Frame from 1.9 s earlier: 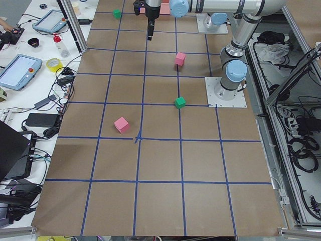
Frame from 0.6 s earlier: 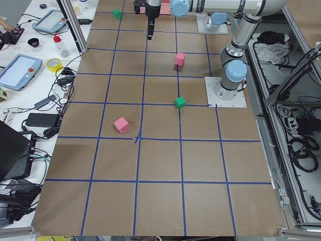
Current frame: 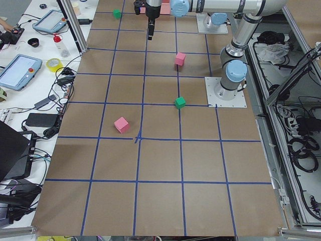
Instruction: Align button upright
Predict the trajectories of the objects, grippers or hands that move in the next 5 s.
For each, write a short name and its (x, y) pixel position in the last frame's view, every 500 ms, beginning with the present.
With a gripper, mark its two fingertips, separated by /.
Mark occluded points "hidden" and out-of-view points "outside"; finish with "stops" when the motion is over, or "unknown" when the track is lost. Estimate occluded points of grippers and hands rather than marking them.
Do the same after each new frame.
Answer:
right gripper: (150, 40)/(150, 36) (150, 40)/(151, 37) (150, 41)/(151, 37) (149, 42)/(150, 39) (148, 44)/(148, 40) (146, 46)/(147, 42) (149, 42)/(150, 38) (153, 36)/(153, 33) stops

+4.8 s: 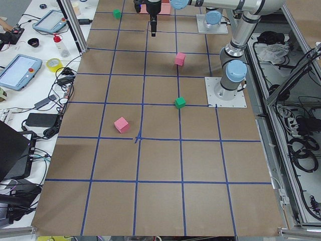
yellow-capped push button: hidden (140, 26) (141, 38) (140, 47) (139, 52) stops
left gripper: outside (136, 27)/(137, 25) (136, 39)/(137, 37) (135, 48)/(136, 46) (134, 53)/(134, 51) (134, 53)/(135, 50) (137, 39)/(138, 36) outside outside outside outside
right gripper: (153, 37)/(153, 33) (153, 37)/(153, 33) (153, 37)/(153, 33) (153, 37)/(153, 33) (153, 37)/(153, 34) (152, 39)/(152, 35) (151, 42)/(151, 39) (150, 46)/(150, 43) (148, 49)/(148, 47) (147, 52)/(147, 49) (147, 54)/(147, 51)

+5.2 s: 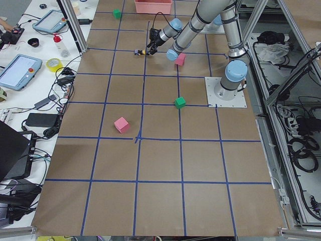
yellow-capped push button: (140, 52) (140, 52) (140, 52) (140, 52) (139, 47) (141, 45) (143, 44) (146, 46) stops
right gripper: (147, 55)/(147, 51) (144, 55)/(144, 51) (141, 55)/(141, 51) (139, 54)/(139, 51) (139, 49)/(139, 46) (140, 46)/(140, 44) (143, 45)/(143, 43) (146, 47)/(146, 44) stops

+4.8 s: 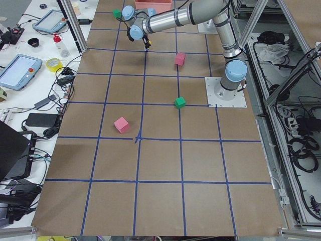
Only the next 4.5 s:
right gripper: (147, 48)/(148, 45) (146, 45)/(146, 42) (144, 43)/(144, 40) (146, 35)/(146, 32) (147, 27)/(148, 24) (145, 28)/(145, 25) (143, 31)/(144, 28) (142, 33)/(143, 30) stops

